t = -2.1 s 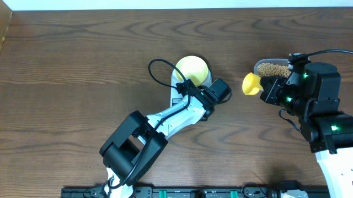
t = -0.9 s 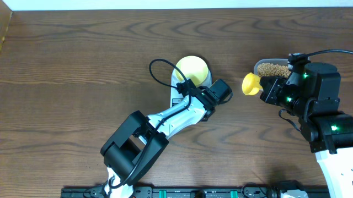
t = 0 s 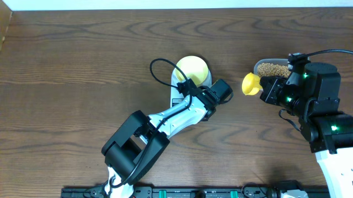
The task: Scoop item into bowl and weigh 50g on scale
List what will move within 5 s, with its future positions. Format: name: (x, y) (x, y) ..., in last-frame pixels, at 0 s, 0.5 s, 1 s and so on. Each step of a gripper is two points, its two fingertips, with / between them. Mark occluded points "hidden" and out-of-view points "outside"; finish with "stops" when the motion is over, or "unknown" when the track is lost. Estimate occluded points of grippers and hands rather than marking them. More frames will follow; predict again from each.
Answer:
robot's left gripper: (193, 104)/(194, 104) (193, 104)/(194, 104) (194, 104)/(194, 104) (194, 105)/(195, 104) (195, 105)/(195, 105) (195, 105)/(195, 105) (195, 105)/(195, 105) (195, 105)/(195, 105) (198, 105)/(198, 105) (192, 104)/(193, 104) (178, 101)/(179, 100)

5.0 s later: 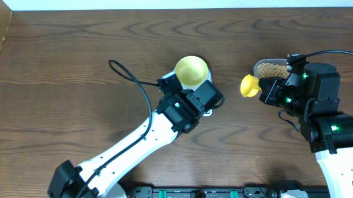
yellow scoop: (253, 86) (252, 90) (251, 93) (252, 95) (260, 86) (265, 85) (268, 89) (268, 97) (268, 102) (267, 103) (271, 95)
robot's left gripper: (178, 101)/(179, 100) (173, 101)/(174, 101) (173, 102)/(174, 101) (170, 103)/(171, 103) (159, 103)/(160, 103) (153, 97)/(154, 97) (153, 102)/(158, 106) (144, 96)/(165, 111) stops
robot's right gripper: (261, 81)/(261, 81) (261, 82)/(261, 82) (258, 88)/(258, 88) (258, 90)/(258, 90) (265, 81)/(265, 81) (272, 79)/(272, 79) (273, 83)/(273, 83) (273, 91)/(273, 91) (272, 96)/(272, 96) (272, 96)/(272, 96) (278, 88)/(278, 88)

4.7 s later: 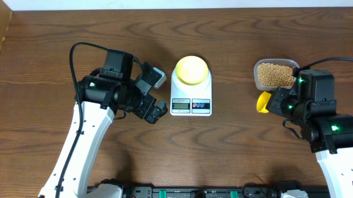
yellow scoop: (267, 103) (272, 93) (270, 93) (269, 93) (271, 93) (271, 92) (271, 93) (271, 94) (271, 95) (271, 97) (271, 97)
robot's left gripper: (144, 96)/(165, 111) (144, 96)/(165, 111) (144, 96)/(165, 111) (144, 96)/(165, 111) (145, 86)/(166, 102) (167, 83)/(186, 96) (185, 93)/(186, 94) (175, 90)/(175, 90) (178, 90)/(179, 89) (187, 99)/(188, 98) (188, 97)/(189, 96)
robot's right gripper: (273, 96)/(273, 96) (279, 87)/(279, 87) (275, 87)/(275, 87) (275, 87)/(275, 87) (275, 87)/(275, 87) (276, 85)/(276, 85) (276, 85)/(276, 85) (276, 88)/(276, 88) (276, 88)/(276, 88) (276, 90)/(276, 90) (276, 91)/(276, 91)

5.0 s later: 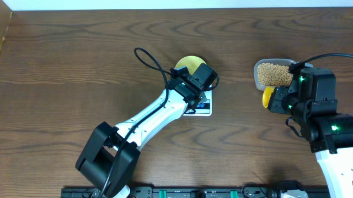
robot's left gripper: (188, 97)/(189, 96) (191, 102)/(192, 102) (192, 104)/(193, 104) stops

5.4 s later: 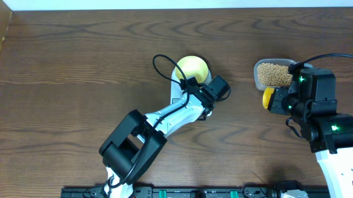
yellow scoop: (271, 98) (271, 98) (271, 98) (271, 99) (271, 100) (272, 100) (275, 102) (278, 104) (275, 105) (273, 107) (273, 107)
robot's left gripper: (195, 104)/(195, 104) (195, 104)/(195, 104) (195, 104)/(196, 104) (195, 103)/(196, 103) (194, 105)/(194, 105) (184, 97)/(185, 96) (147, 84)/(173, 81) (113, 74)/(140, 71) (100, 76)/(126, 71) stops
robot's right gripper: (275, 92)/(275, 92) (275, 92)/(275, 92) (276, 92)/(276, 92) (276, 92)/(276, 92) (275, 93)/(275, 93) (275, 93)/(275, 93) (277, 93)/(277, 93) (281, 97)/(281, 97) (277, 98)/(277, 98) stops

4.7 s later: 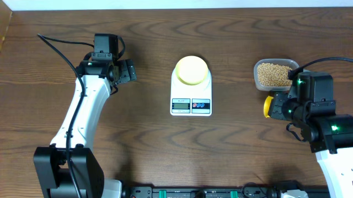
yellow scoop: (272, 107) (273, 107) (274, 105) (274, 102) stops
robot's left gripper: (101, 77)/(127, 71) (104, 74)/(124, 70) (130, 84)/(131, 83) (160, 103)/(161, 103) (183, 105)/(183, 106) (192, 106)/(193, 107) (196, 102)/(197, 103) stops

